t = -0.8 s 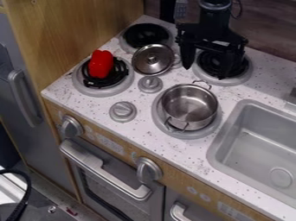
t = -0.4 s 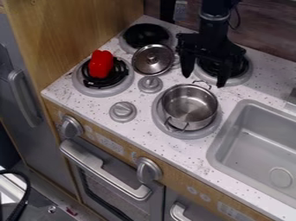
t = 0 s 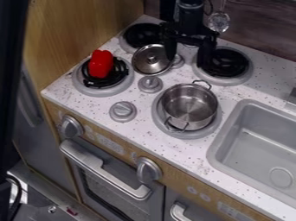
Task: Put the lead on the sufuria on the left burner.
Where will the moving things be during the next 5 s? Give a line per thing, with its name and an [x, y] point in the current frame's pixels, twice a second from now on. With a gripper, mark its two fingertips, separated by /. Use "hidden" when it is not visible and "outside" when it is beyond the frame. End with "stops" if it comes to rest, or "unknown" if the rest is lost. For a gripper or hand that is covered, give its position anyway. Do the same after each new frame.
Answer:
round steel pot lid: [153, 60] [153, 60] [153, 60] [153, 59] [152, 58] [152, 58] [152, 58] [152, 56] [154, 51] [151, 51] [149, 54]
black robot gripper: [170, 60]/[201, 67] [147, 56]/[174, 61] [134, 58]/[159, 62] [136, 70]/[161, 71] [140, 61]/[165, 62] [142, 54]/[166, 56] [145, 64]/[163, 63] [146, 62]/[156, 63] [147, 57]/[155, 59] [147, 57]/[156, 58] [145, 50]/[160, 51]

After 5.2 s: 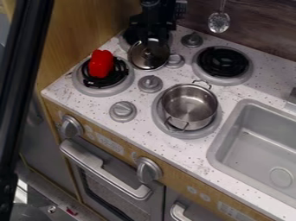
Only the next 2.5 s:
round steel pot lid: [148, 54] [148, 54] [148, 54] [148, 53] [148, 47] [161, 42]
black robot gripper: [144, 46]/[162, 48] [139, 54]/[164, 56] [140, 57]/[165, 59] [143, 54]/[155, 55] [144, 47]/[153, 48] [157, 41]/[166, 42]

